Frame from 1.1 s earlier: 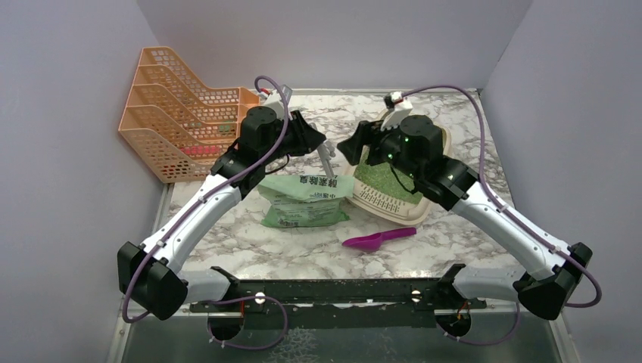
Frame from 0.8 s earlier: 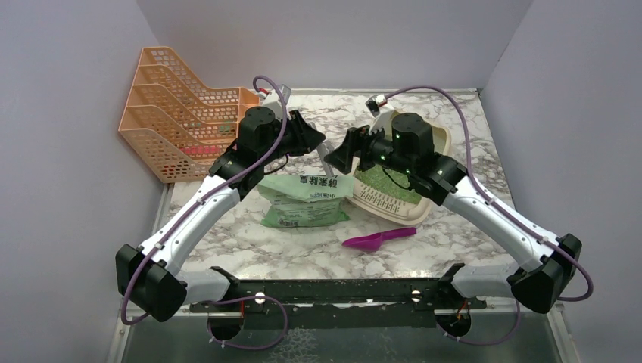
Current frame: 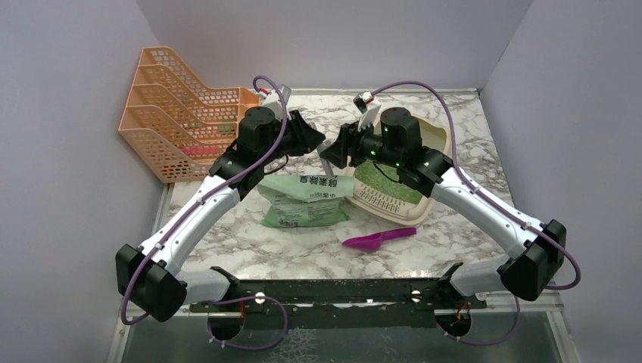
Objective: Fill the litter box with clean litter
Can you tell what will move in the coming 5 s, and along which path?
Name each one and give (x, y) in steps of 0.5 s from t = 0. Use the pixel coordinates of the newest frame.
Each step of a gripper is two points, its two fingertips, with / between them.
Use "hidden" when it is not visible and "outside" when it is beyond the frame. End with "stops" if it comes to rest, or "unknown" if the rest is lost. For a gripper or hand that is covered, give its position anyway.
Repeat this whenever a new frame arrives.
grey bag sealing clip: (323, 151) (329, 147) (338, 148) (342, 152) (330, 157) (322, 159) (324, 165) (326, 172) (323, 176) (319, 175) (316, 172)
robot's left gripper: (319, 135)/(323, 135) (300, 137)/(326, 137) (293, 154)/(311, 176) (289, 168)/(301, 187) (290, 178)/(295, 186) (291, 180)/(293, 184) (291, 181)/(291, 181) (285, 176)/(288, 179) (280, 176)/(286, 184) (283, 183)/(283, 183) (282, 184)/(282, 184)
robot's right gripper: (321, 154)/(332, 148) (331, 148)/(332, 147) (367, 136)/(369, 135) (350, 152)/(351, 151) (337, 155)/(337, 154) (329, 156)/(329, 154) (329, 163)/(329, 161) (332, 170)/(332, 169) (330, 174)/(330, 173) (328, 174)/(328, 172) (323, 178)/(323, 164)

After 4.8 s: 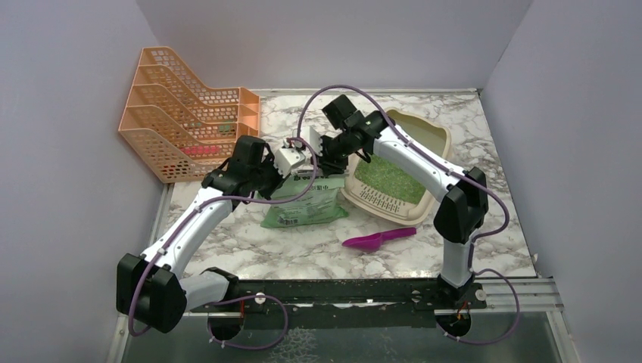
robot's left gripper: (282, 184)/(282, 184) (282, 183)/(282, 183) (283, 184)/(283, 184) (283, 183)/(283, 183) (283, 184)/(283, 184) (283, 184)/(283, 184) (284, 183)/(284, 183) (284, 182)/(284, 182) (284, 183)/(284, 183) (278, 156)/(292, 172) (226, 134)/(260, 133)
robot's right gripper: (323, 175)/(323, 166) (329, 174)/(330, 158) (323, 176)/(323, 161) (325, 169)/(324, 161) (326, 174)/(325, 168) (321, 172)/(321, 169) (322, 177)/(322, 165) (325, 171)/(327, 153) (320, 176)/(321, 165) (341, 154)/(357, 131) (401, 141)/(433, 146)

